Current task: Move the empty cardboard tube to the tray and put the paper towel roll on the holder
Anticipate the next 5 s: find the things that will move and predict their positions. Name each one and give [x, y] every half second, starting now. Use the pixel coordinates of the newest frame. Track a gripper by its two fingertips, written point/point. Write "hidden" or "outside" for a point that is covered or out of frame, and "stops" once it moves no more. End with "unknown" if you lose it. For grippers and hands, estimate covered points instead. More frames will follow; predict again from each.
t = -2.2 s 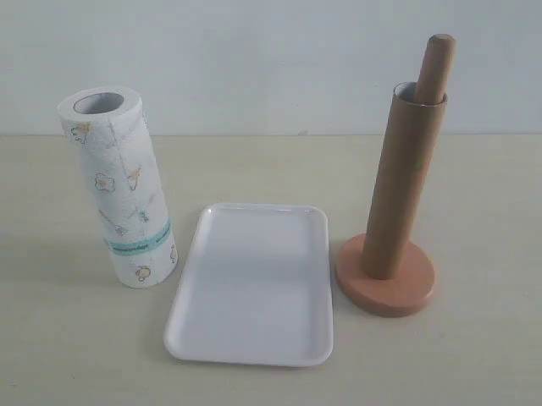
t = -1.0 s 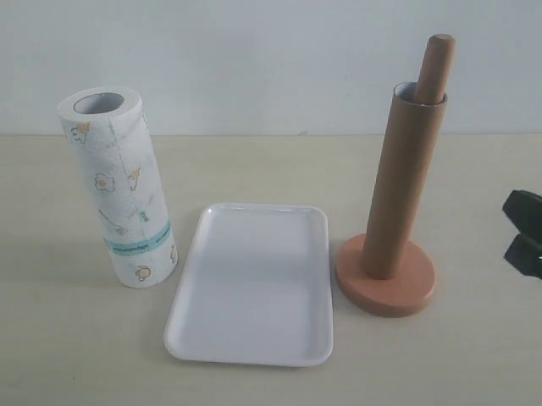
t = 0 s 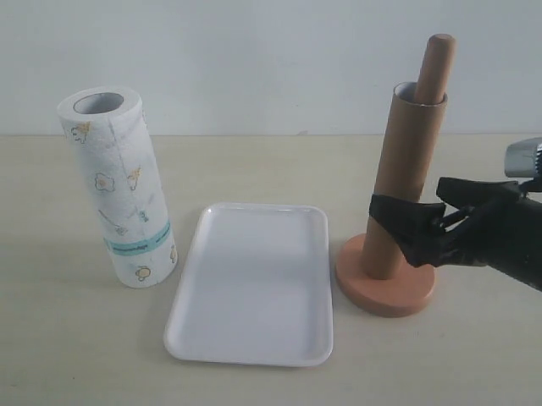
brown cardboard tube: [401, 182] [401, 182] [400, 180] [425, 110] [392, 74] [359, 37] [316, 32] [250, 148] [247, 222] [249, 237] [257, 274]
white rectangular tray: [253, 285] [253, 285] [253, 285] [253, 285] [253, 285] [253, 285] [253, 285] [253, 285] [253, 285] [254, 291] [255, 301]
robot's right gripper: [373, 203]/[436, 185] [363, 206]/[424, 190] [378, 199]/[411, 190] [400, 131]/[439, 120] outside outside outside [220, 170]/[261, 173] [222, 234]/[263, 230] [225, 223]/[266, 219] [234, 267]/[272, 262]

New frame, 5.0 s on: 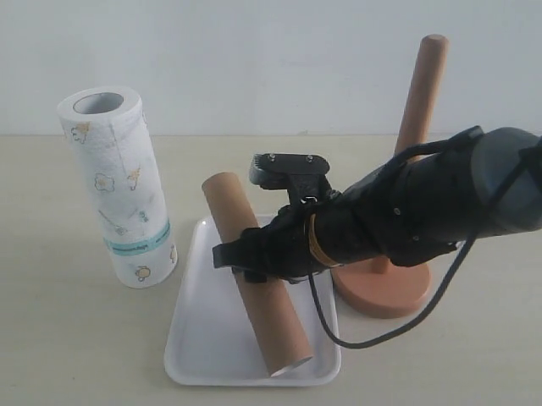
brown cardboard tube: [257, 274] [261, 279] [264, 285] [268, 290] [262, 290] [255, 291] [250, 291] stops
robot's right gripper: [234, 267]/[272, 262] [243, 255]/[281, 254] [247, 267]/[285, 273] [244, 271]/[287, 277] [202, 216]/[278, 232] [136, 153]/[228, 172] [95, 225]/[192, 217] [94, 272]/[145, 261] [94, 318]/[96, 318] [94, 318]/[96, 318] [133, 380]/[134, 378]

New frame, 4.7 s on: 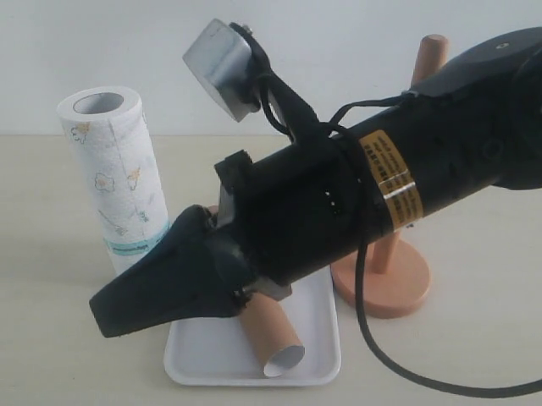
robot's right gripper: [95, 319]/[96, 318] outside outside [424, 373]/[425, 370] [532, 286]/[533, 284] outside outside outside outside outside outside

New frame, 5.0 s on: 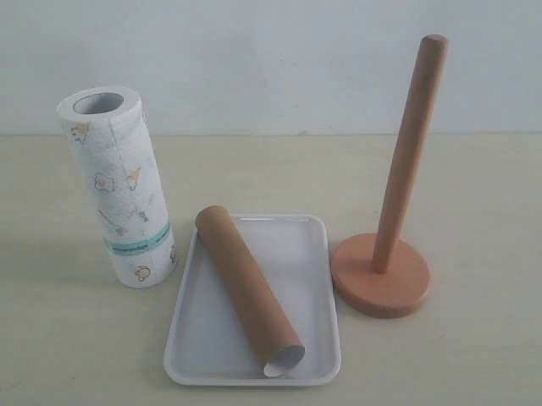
robot's left gripper: outside outside outside outside outside outside [7, 146]/[10, 147] [16, 181]/[52, 190] [47, 182]/[117, 202] [96, 171]/[156, 193] [110, 175]/[154, 191]

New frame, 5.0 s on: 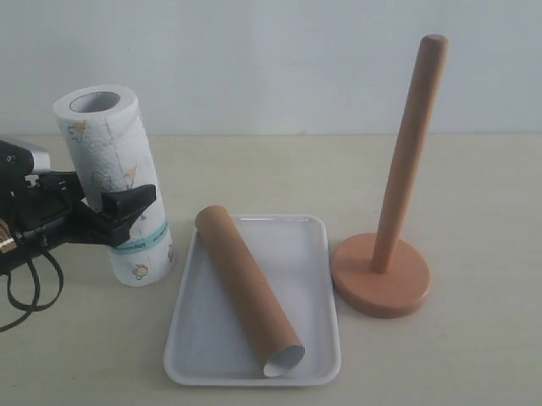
printed paper towel roll: [118, 185] [106, 128] [99, 67] [146, 20] [250, 10] [383, 17] [440, 14] [440, 29] [435, 55] [428, 97] [420, 135]
robot's left gripper: [110, 175]/[154, 191] [103, 146]/[147, 155] [49, 10]/[94, 21] outside outside outside outside outside outside [409, 67]/[469, 93] [397, 118]/[451, 150]

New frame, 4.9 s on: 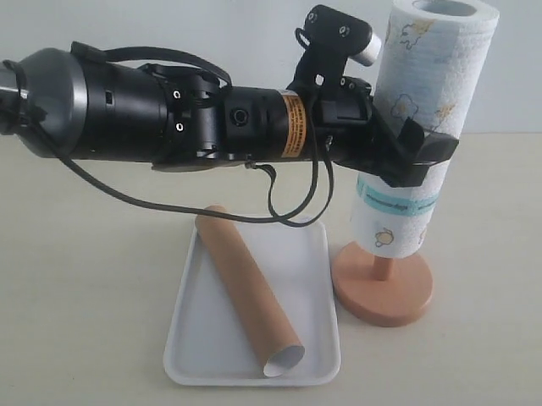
printed paper towel roll: [421, 129] [418, 160] [416, 179] [413, 189] [410, 196] stops
robot's left gripper: [396, 112]/[451, 145] [396, 158]/[445, 192] [395, 163]/[443, 198] [390, 162]/[448, 196] [402, 73]/[473, 111] [392, 10]/[476, 53] [392, 5]/[476, 49] outside outside [78, 328]/[63, 355] outside

